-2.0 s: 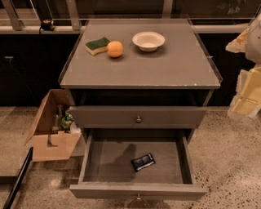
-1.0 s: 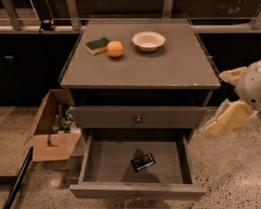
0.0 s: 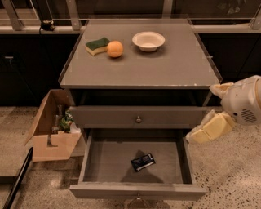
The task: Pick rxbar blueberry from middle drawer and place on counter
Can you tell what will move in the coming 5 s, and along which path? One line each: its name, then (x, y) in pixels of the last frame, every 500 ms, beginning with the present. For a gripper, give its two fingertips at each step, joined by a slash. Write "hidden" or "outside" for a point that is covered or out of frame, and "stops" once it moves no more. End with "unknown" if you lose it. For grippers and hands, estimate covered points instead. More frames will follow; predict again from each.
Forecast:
robot gripper with yellow fingers: (210, 88)/(188, 139) (200, 100)/(183, 151) (190, 106)/(182, 160) (185, 107)/(182, 162) (172, 112)/(182, 167) (169, 115)/(180, 169) (167, 117)/(177, 169) (163, 118)/(174, 168) (160, 119)/(170, 167) (157, 120)/(166, 167) (155, 121)/(163, 167)

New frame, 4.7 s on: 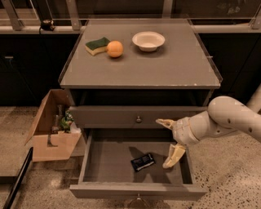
robot gripper with yellow fingers: (157, 121)/(164, 167) (154, 123)/(161, 168) (152, 128)/(157, 171) (150, 133)/(154, 173) (148, 135)/(152, 175) (147, 137)/(150, 176) (146, 139)/(149, 176) (144, 139)/(146, 175) (141, 140)/(143, 173) (142, 141)/(144, 175) (143, 142)/(144, 175)

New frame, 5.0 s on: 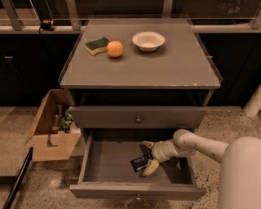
dark blue rxbar blueberry: (143, 162) (143, 162) (143, 162) (143, 159) (144, 157) (144, 156) (144, 155) (145, 152) (146, 151) (149, 153) (153, 158)
robot gripper with yellow fingers: (143, 142)/(144, 175) (143, 144)/(143, 176) (142, 147)/(142, 174) (140, 150)/(139, 165) (140, 150)/(138, 161) (140, 149)/(138, 161) (139, 148)/(138, 160) (140, 146)/(139, 157) (141, 145)/(141, 157) (145, 146)/(144, 159) (149, 151)/(146, 163)

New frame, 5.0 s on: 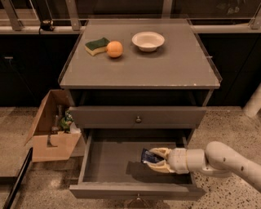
dark blue rxbar blueberry: (153, 158) (153, 158) (152, 156) (150, 152) (149, 143) (146, 125) (141, 105) (139, 94) (137, 94) (136, 82) (138, 67)
robot gripper with yellow fingers: (149, 151)/(146, 163) (150, 151)/(147, 163) (149, 149)/(145, 162) (146, 144)/(143, 159) (144, 134)/(142, 151) (140, 116)/(138, 133) (135, 96)/(134, 114) (132, 84)/(132, 104) (130, 84)/(130, 103) (129, 73)/(129, 91) (131, 58)/(133, 76)

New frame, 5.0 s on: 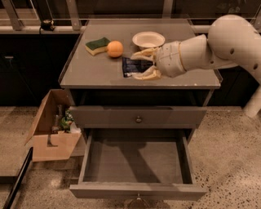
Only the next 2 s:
dark blue rxbar blueberry: (138, 67) (140, 62) (139, 60) (140, 60) (140, 63)
robot gripper with yellow fingers: (131, 58)/(133, 76) (133, 53)/(134, 70) (133, 51)/(134, 67) (133, 51)/(135, 68) (133, 55)/(135, 71)

